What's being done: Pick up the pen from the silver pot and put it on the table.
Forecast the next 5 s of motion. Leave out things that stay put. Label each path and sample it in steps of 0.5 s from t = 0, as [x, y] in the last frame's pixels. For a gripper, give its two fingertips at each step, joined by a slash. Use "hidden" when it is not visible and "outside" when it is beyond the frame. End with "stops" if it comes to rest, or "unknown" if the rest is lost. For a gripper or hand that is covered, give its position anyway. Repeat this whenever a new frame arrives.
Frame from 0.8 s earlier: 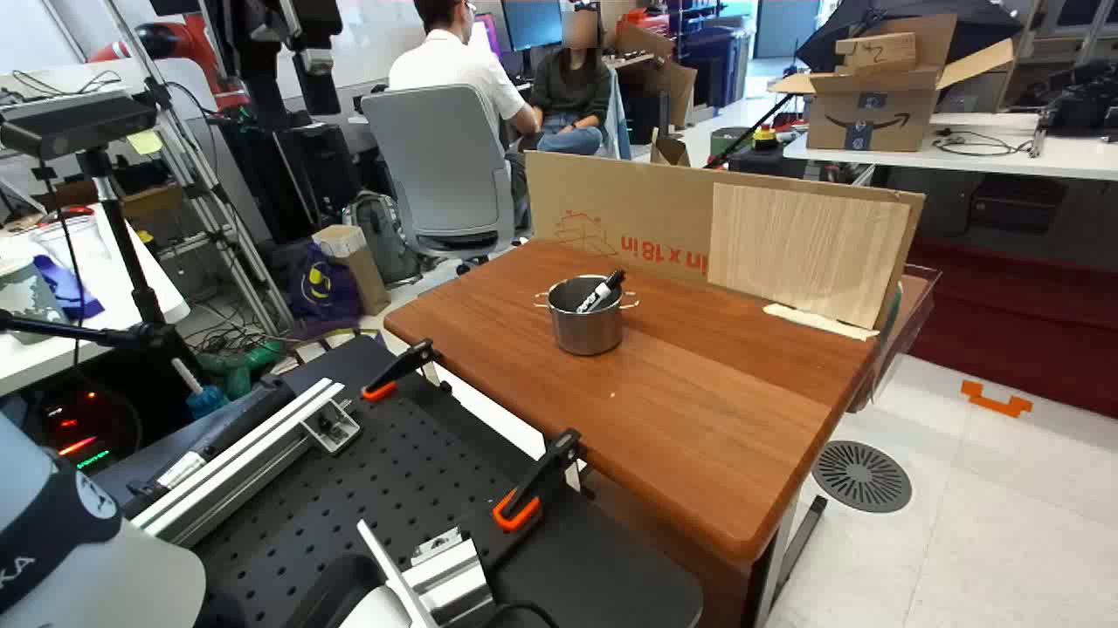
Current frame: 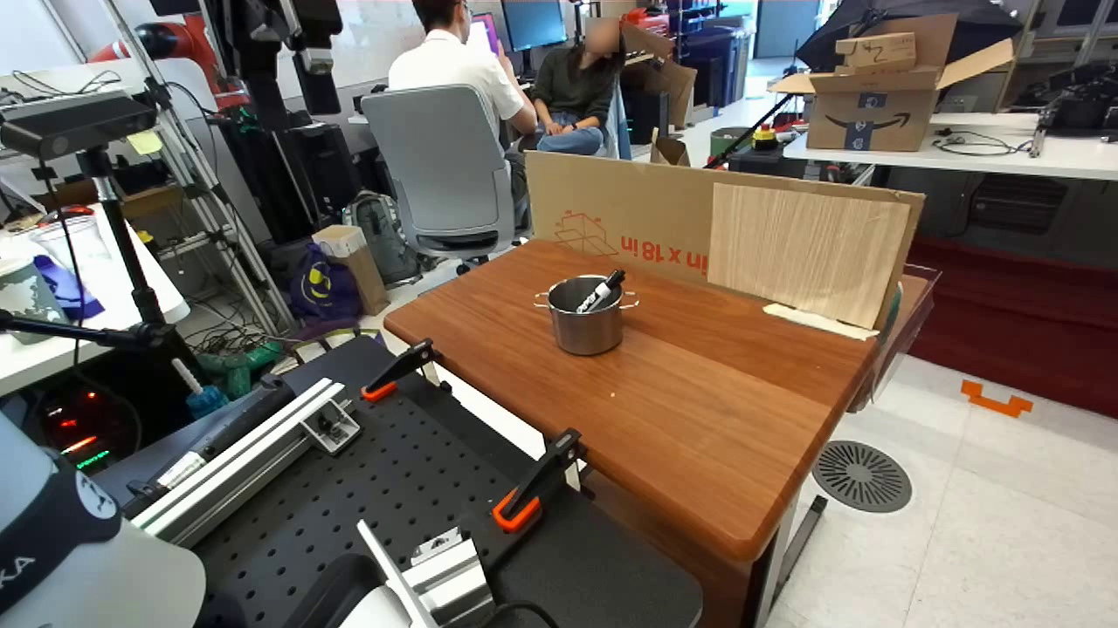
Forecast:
gripper: [326, 111]/[281, 128] [326, 111]/[281, 128] [357, 134]/[315, 142] [438, 196]/[410, 176] [506, 215]/[490, 186] [551, 224]/[542, 193] [590, 253]/[584, 222] [612, 275]/[607, 245] [612, 287]/[607, 258] [623, 292]/[617, 265] [629, 291]/[626, 281]

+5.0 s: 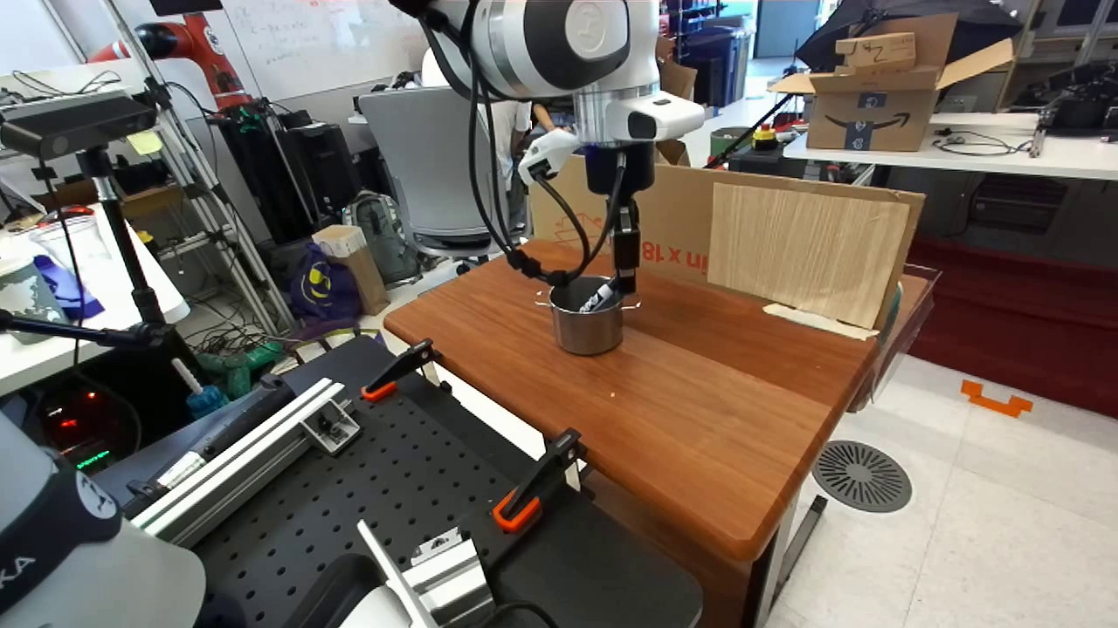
black and white marker pen: [594, 304] [594, 291] [587, 264] [556, 209] [507, 248] [502, 277] [507, 281] [516, 282] [525, 284] stops
gripper: [629, 291]/[626, 281] [629, 287]/[627, 281] [632, 244]/[630, 239] [597, 186]/[595, 181] [545, 227]/[543, 223] [536, 261]/[534, 256] [542, 268]/[540, 263] [555, 278]/[552, 274] [563, 281]/[561, 277] [569, 285]/[562, 272] [572, 284]/[562, 265]

